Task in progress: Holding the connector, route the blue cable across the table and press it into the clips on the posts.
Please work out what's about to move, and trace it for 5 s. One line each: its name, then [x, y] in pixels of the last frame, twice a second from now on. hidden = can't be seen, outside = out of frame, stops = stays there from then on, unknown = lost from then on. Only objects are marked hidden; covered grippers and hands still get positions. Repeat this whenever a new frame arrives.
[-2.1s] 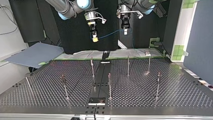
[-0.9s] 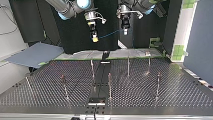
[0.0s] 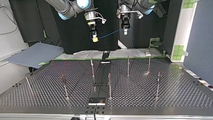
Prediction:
blue cable with connector: [124, 31] [124, 31] [124, 31] [124, 31] [124, 31] [124, 31] [125, 31] [126, 33] [130, 37] [133, 42] [137, 44]
robot's left gripper: [126, 34] [126, 34] [126, 34] [125, 34] [125, 34] [127, 32] [127, 32] [128, 36] [136, 41] [142, 46] [149, 47]
robot's right gripper: [96, 40] [96, 40] [96, 40] [96, 40] [96, 40] [97, 39] [97, 35] [101, 39] [106, 46] [110, 47] [114, 52]

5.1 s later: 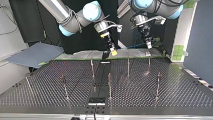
blue cable with connector: [137, 45] [143, 49] [146, 52] [150, 56] [152, 58] [153, 60] [153, 62] [154, 63] stops
robot's left gripper: [150, 48] [160, 54] [160, 59] [168, 65] [168, 72] [169, 75] [171, 79] [174, 86] [175, 87] [172, 86] [173, 84]
robot's right gripper: [114, 52] [119, 55] [122, 61] [126, 65] [129, 73] [130, 79] [130, 77] [127, 79] [124, 83] stops

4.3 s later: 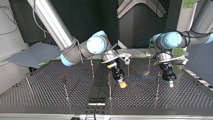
blue cable with connector: [153, 65] [153, 64] [152, 63] [151, 63] [150, 62] stops
robot's left gripper: [172, 87] [171, 84] [174, 82] [167, 74] [165, 68] [158, 65] [151, 71] [152, 78] [150, 81] [149, 81] [147, 77]
robot's right gripper: [123, 83] [124, 83] [125, 82] [124, 81] [122, 82] [121, 82] [121, 82] [121, 82] [121, 81] [121, 81] [122, 79]

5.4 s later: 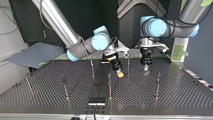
blue cable with connector: [149, 61] [149, 59] [148, 57] [147, 56] [147, 57] [147, 57] [147, 58] [146, 59] [145, 60] stops
robot's left gripper: [146, 70] [143, 60] [140, 57] [139, 55] [138, 56] [136, 57] [136, 61] [136, 65] [137, 66] [138, 69] [139, 67]
robot's right gripper: [121, 73] [118, 65] [116, 57] [114, 57] [112, 58] [110, 59] [109, 61] [106, 62] [105, 63] [102, 65] [102, 65]

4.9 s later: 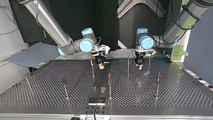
blue cable with connector: [144, 61] [143, 62] [143, 62] [143, 62] [143, 62] [143, 62] [143, 62] [143, 62] [143, 62] [143, 63] [142, 66]
robot's left gripper: [139, 68] [138, 64] [133, 58] [128, 54] [124, 54] [120, 58] [119, 61] [117, 63] [117, 62] [118, 64] [120, 66]
robot's right gripper: [102, 65] [103, 65] [103, 65] [102, 64] [101, 65] [101, 65] [101, 65] [101, 65] [101, 65] [101, 66] [99, 68]

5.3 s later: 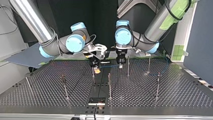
blue cable with connector: [142, 66] [141, 67] [140, 68] [139, 69] [138, 70] [138, 70] [137, 71] [135, 73] [134, 75] [134, 74] [133, 73]
robot's left gripper: [121, 68] [123, 71] [125, 76] [121, 77] [121, 78] [122, 79] [122, 81] [120, 87] [123, 90] [122, 87] [120, 82]
robot's right gripper: [98, 69] [94, 70] [94, 70] [91, 73] [91, 74] [90, 74] [88, 76] [83, 79] [78, 82] stops

